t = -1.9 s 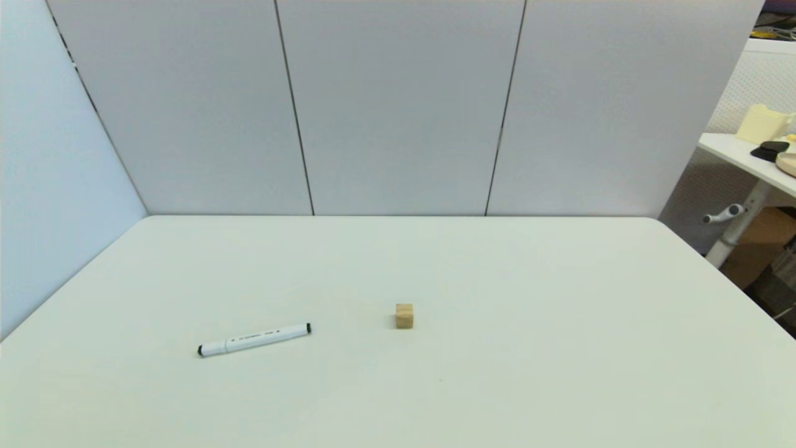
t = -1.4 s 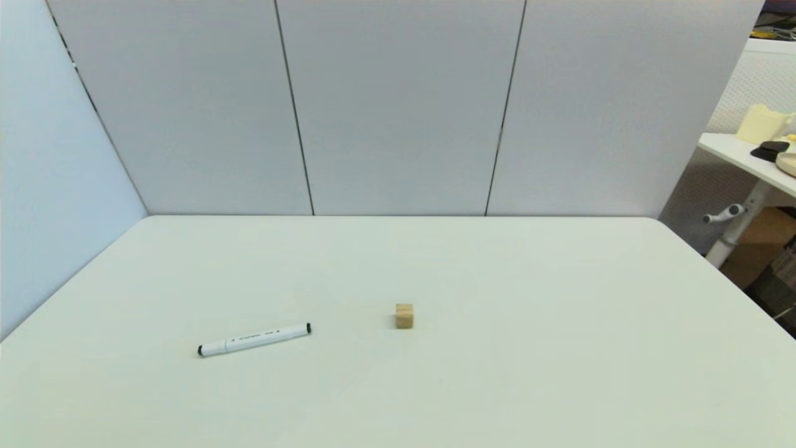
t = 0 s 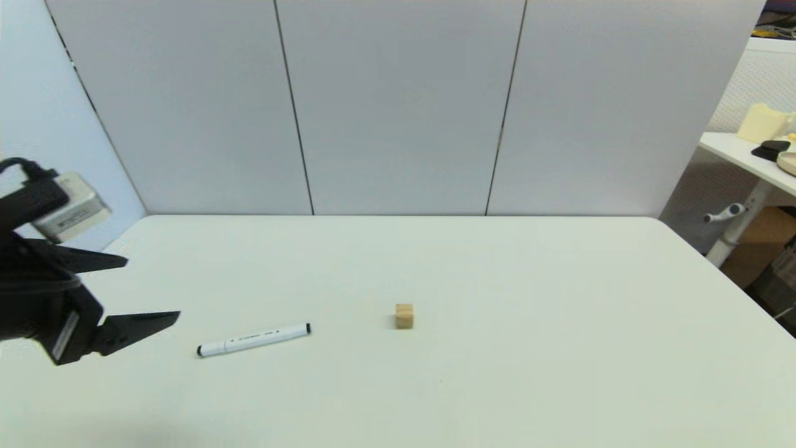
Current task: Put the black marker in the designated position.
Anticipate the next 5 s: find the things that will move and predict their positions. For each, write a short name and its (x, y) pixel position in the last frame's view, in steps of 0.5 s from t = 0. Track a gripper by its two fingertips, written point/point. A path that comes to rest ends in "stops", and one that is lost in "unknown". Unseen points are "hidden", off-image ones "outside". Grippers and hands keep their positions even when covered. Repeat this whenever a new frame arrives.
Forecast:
robot's left gripper: (110, 266)/(166, 316) (216, 280)/(241, 332) (239, 286)/(257, 342) (246, 294)/(263, 349) (251, 303)/(263, 360) (248, 306)/(257, 364) (250, 302)/(259, 359) (248, 311)/(255, 369) stops

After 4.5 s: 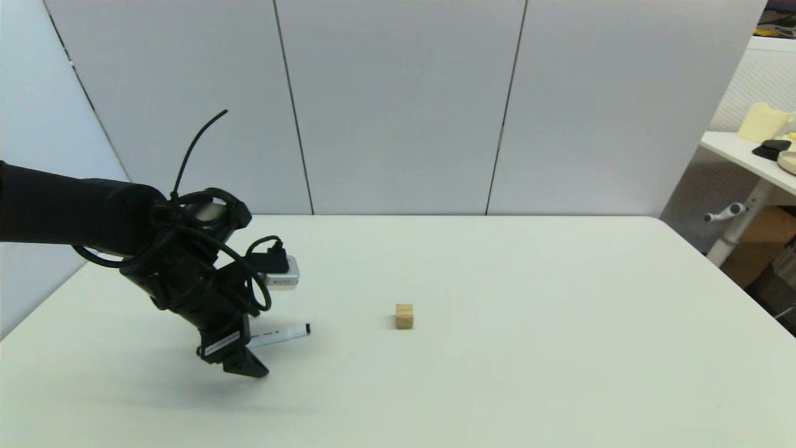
white marker with black ends: (255, 340) (255, 340) (255, 340) (255, 340) (255, 340) (259, 336) (278, 319) (297, 302) (343, 291) (396, 282) (449, 273)
robot's left gripper: (253, 314)/(260, 370) (254, 311)/(261, 367) (257, 310)/(264, 365) (257, 318)/(264, 373) (257, 320)/(263, 370) (259, 340)/(260, 346) (260, 338)/(260, 344) (290, 298)/(292, 304) (376, 273)/(380, 277) (431, 248)/(437, 249) (443, 262)/(449, 261)

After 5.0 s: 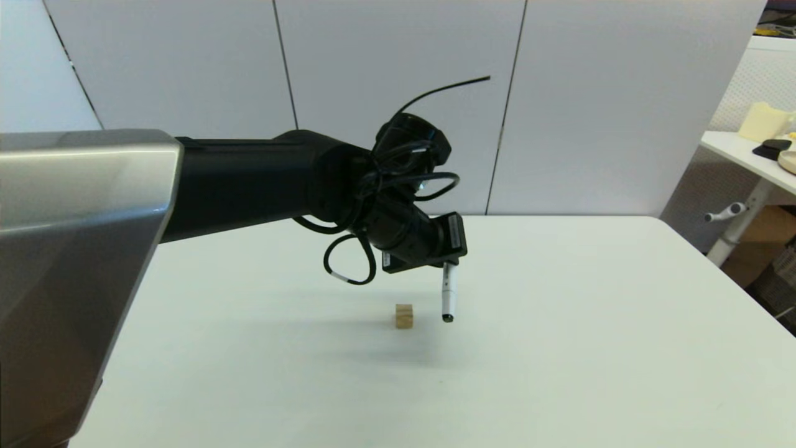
white marker with black ends: (449, 273) (445, 283) (440, 293) (438, 302) (448, 307) stops
robot's left gripper: (443, 262)/(449, 261) (435, 279)/(441, 277) (430, 288)/(435, 287) (430, 290)/(435, 288) (413, 289)/(445, 280) (372, 235)/(417, 231) (276, 226)/(326, 244) (131, 272)/(199, 302) (6, 348)/(100, 382) outside/(87, 432) outside

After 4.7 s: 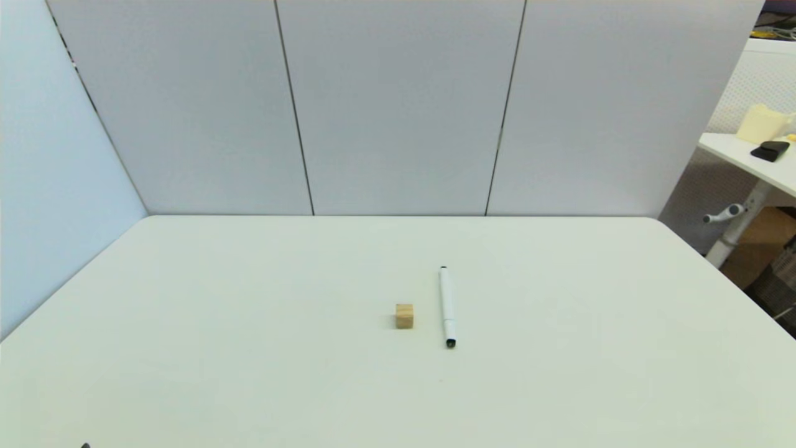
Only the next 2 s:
robot's left gripper: outside/(89, 442) outside outside stops

